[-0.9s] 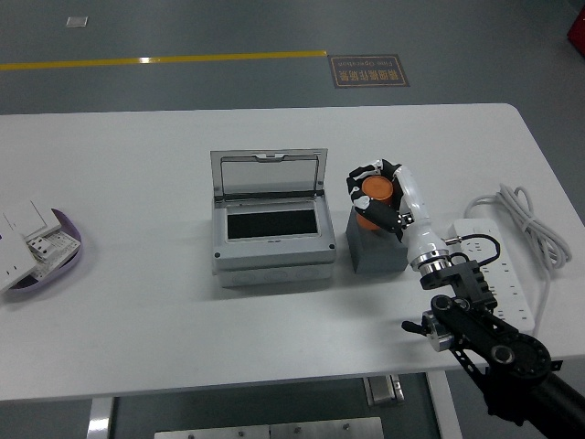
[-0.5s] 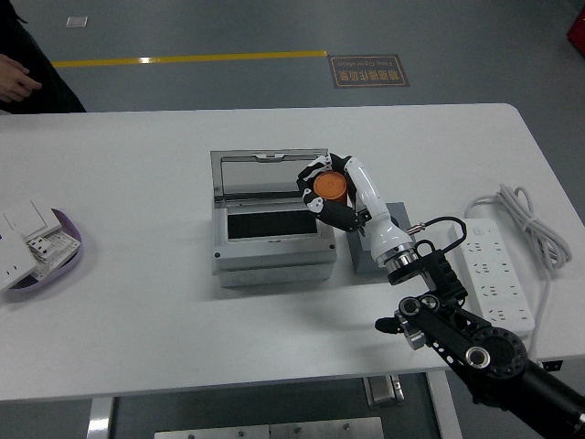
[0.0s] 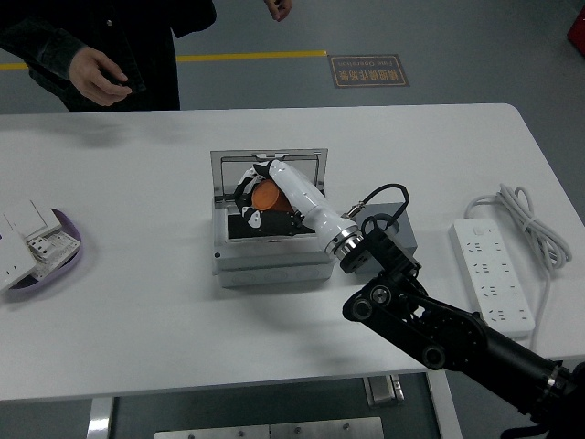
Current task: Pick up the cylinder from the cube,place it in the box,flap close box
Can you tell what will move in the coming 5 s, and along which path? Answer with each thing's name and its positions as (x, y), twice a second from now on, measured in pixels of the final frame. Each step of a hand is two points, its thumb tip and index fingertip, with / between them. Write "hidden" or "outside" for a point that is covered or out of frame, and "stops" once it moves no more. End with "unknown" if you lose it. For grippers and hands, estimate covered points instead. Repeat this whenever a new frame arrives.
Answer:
orange cylinder: (273, 198) (276, 213) (272, 213) (266, 218) (262, 220) (262, 220) (262, 220) (262, 220) (262, 220) hidden hidden
transparent hinged box lid: (269, 174) (269, 174) (269, 174) (268, 174) (267, 175) (267, 173) (266, 177) (273, 216) stops
white and black robot hand: (246, 215)/(238, 193) (254, 229)/(247, 202) (249, 226)/(240, 193) (224, 205)/(226, 165) (220, 157)/(238, 102) (252, 156)/(271, 111) (249, 188)/(255, 151) (253, 246)/(257, 212) (277, 230)/(275, 196) (353, 174)/(356, 155) (414, 161)/(416, 130)
human hand on the left: (126, 79)/(130, 91) (223, 151)/(207, 192) (236, 165)/(213, 198) (233, 157)/(212, 198) (235, 155)/(213, 198) (234, 162)/(212, 198) (232, 155)/(212, 197) (237, 172)/(214, 206) (130, 65)/(127, 94) outside outside
human hand on the right: (275, 17)/(280, 19) (299, 151)/(337, 181) (301, 159)/(328, 194) (304, 157)/(331, 190) (304, 156)/(329, 195) (304, 155)/(327, 196) (307, 155)/(329, 195) (306, 169)/(334, 195) (252, 115)/(261, 125) outside outside

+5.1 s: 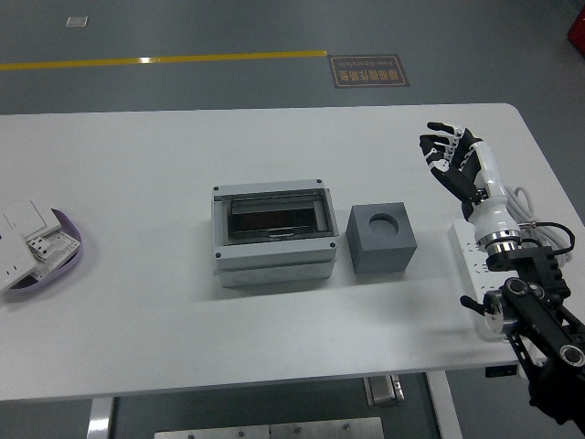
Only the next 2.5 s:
white and black robot hand: (426, 158)/(428, 125) (431, 143)/(443, 116) (441, 143)/(452, 115) (429, 156)/(437, 120) (428, 156)/(434, 118) (424, 156)/(429, 116)

